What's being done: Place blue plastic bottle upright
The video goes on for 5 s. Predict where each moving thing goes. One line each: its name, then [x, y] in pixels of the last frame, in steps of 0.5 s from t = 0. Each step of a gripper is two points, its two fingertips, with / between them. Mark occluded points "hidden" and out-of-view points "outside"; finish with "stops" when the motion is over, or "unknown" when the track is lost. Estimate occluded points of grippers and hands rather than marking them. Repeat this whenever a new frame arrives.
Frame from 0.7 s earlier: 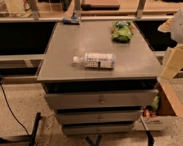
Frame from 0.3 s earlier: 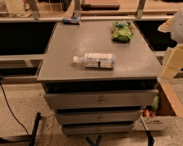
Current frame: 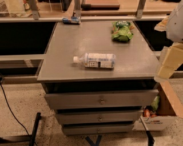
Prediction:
robot gripper with yellow fingers: [160, 80]/[156, 29] [142, 79]/[136, 29] [125, 75]/[120, 29] [108, 70]/[106, 29] [99, 66]/[100, 30] [96, 66]/[98, 34] [94, 69]/[96, 38] [92, 72]/[95, 42] [91, 72]/[93, 46] [89, 71]/[91, 52] [89, 68]/[90, 54]

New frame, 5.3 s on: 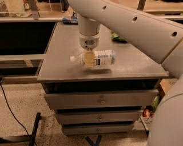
clear plastic bottle with white cap: [94, 58] [96, 47] [98, 36] [97, 37] [96, 40] [97, 39] [97, 36] [95, 39] [95, 42] [96, 44] [97, 47]
robot gripper with yellow fingers: [89, 67]/[89, 53] [91, 55]/[91, 41] [93, 43]/[94, 29] [91, 43]/[92, 29] [91, 46]/[92, 32] [91, 44]/[92, 31] [91, 41]/[93, 28] [91, 43]/[92, 31] [91, 45]/[92, 34] [91, 47]/[93, 36] [92, 50]/[94, 38]

